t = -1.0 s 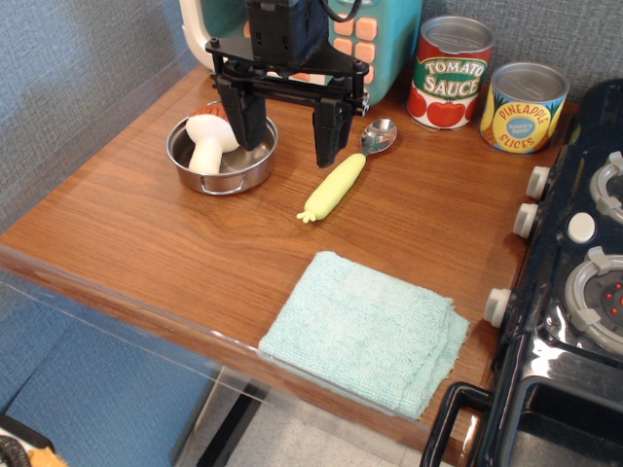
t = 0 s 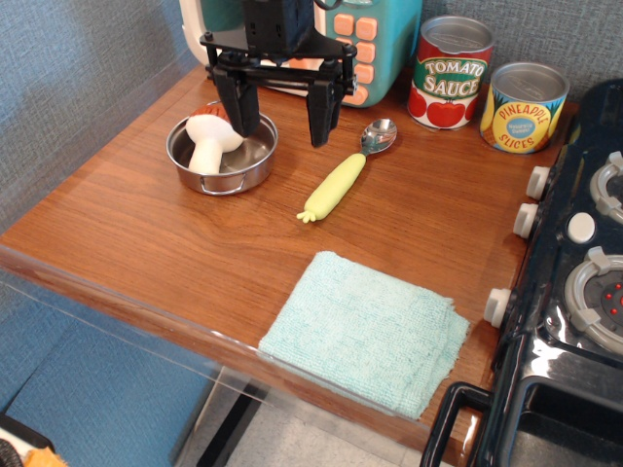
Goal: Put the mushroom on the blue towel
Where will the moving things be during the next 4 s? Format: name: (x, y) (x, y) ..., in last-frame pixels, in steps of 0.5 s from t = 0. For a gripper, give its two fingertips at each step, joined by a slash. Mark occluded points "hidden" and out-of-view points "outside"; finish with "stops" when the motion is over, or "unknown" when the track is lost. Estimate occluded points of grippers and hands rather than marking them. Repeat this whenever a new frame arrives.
toy mushroom with brown cap: (213, 137) (213, 137) (213, 137) (213, 137) (217, 138) (232, 136) (292, 127) (361, 210) (359, 246)
black robot gripper: (246, 134)/(319, 145) (189, 87)/(258, 90) (172, 88)/(239, 89) (182, 115)/(247, 116) (194, 126)/(243, 128) (213, 126)/(247, 128) (273, 102)/(302, 105) (341, 187)/(373, 195) (336, 224)/(378, 238)

